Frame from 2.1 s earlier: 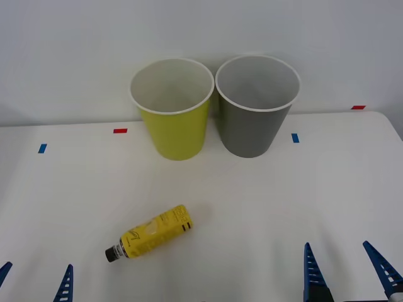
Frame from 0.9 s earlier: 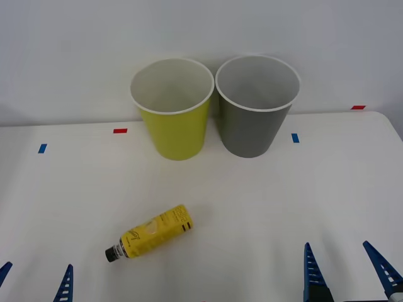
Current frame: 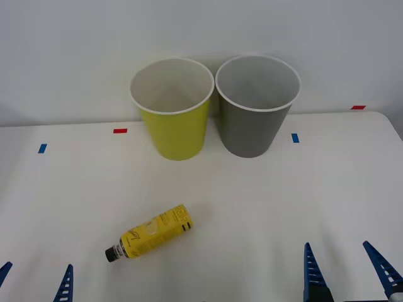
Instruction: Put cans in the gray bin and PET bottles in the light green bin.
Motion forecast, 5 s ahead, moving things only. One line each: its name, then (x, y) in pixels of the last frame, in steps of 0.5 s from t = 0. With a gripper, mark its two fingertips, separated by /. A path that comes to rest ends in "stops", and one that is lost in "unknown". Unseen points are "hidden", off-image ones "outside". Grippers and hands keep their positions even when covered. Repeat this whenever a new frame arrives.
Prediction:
robot's left gripper: (68, 268)/(12, 265) (68, 268)/(12, 265) (68, 268)/(12, 265) (68, 268)/(12, 265) (66, 272)/(11, 265) (72, 268)/(22, 247) (82, 261)/(40, 233) (102, 250)/(69, 215) (111, 249)/(84, 209) (121, 254)/(97, 211) (130, 257)/(112, 211)

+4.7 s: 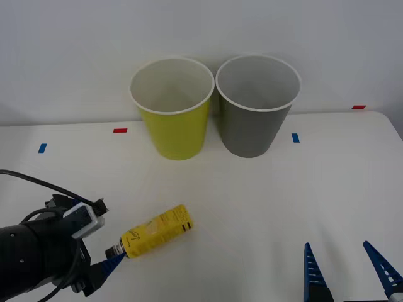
robot's left gripper: (122, 253)/(100, 209) (135, 260)/(118, 214) (143, 255)/(128, 211) (157, 253)/(140, 209) (165, 247)/(152, 204) (177, 243)/(158, 203) (182, 241)/(159, 205) (186, 238)/(163, 203) (182, 242)/(161, 208) (186, 245)/(164, 211) (185, 243)/(163, 211)

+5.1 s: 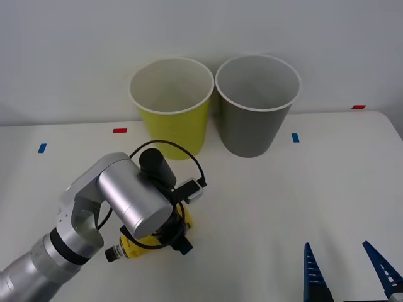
yellow PET bottle: (152, 233) (152, 233) (152, 234) (151, 232) (145, 220) (140, 207) (138, 179) (129, 151) (99, 119) (77, 86) (94, 49)
robot's left gripper: (185, 242)/(163, 211) (188, 244)/(165, 214) (184, 236)/(171, 218) (179, 229)/(175, 223) (170, 214)/(165, 208) (170, 197)/(165, 191) (175, 165)/(169, 158) (165, 137)/(158, 130) (132, 96)/(124, 90) (108, 66)/(99, 60) (113, 12)/(103, 7)

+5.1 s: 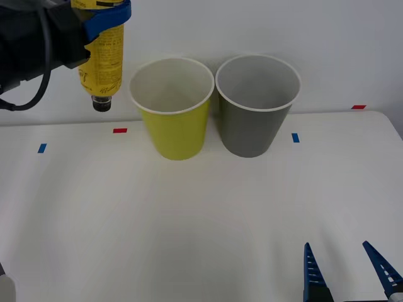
yellow PET bottle: (101, 38) (127, 30) (153, 22) (175, 16) (180, 20) (185, 24) (189, 79) (183, 108) (176, 118) (168, 118) (165, 114)
robot's left gripper: (123, 4)/outside outside outside outside outside outside outside outside outside (147, 36)/(98, 20) (126, 59)/(77, 46)

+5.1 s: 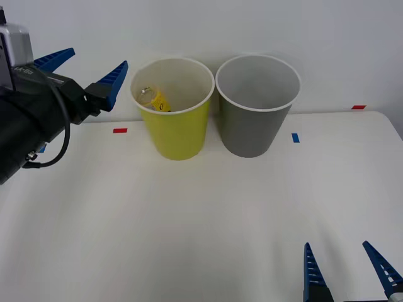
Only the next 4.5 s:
yellow PET bottle: (164, 113) (165, 115) (171, 120) (174, 122) (170, 119) (165, 115) (165, 115) (169, 119) stops
robot's left gripper: (123, 66)/(74, 53) (98, 94)/(48, 84) (84, 135)/(32, 126) (80, 174)/(27, 166) (80, 221)/(28, 215) (68, 250)/(11, 244) (60, 274)/(1, 269) (59, 279)/outside stops

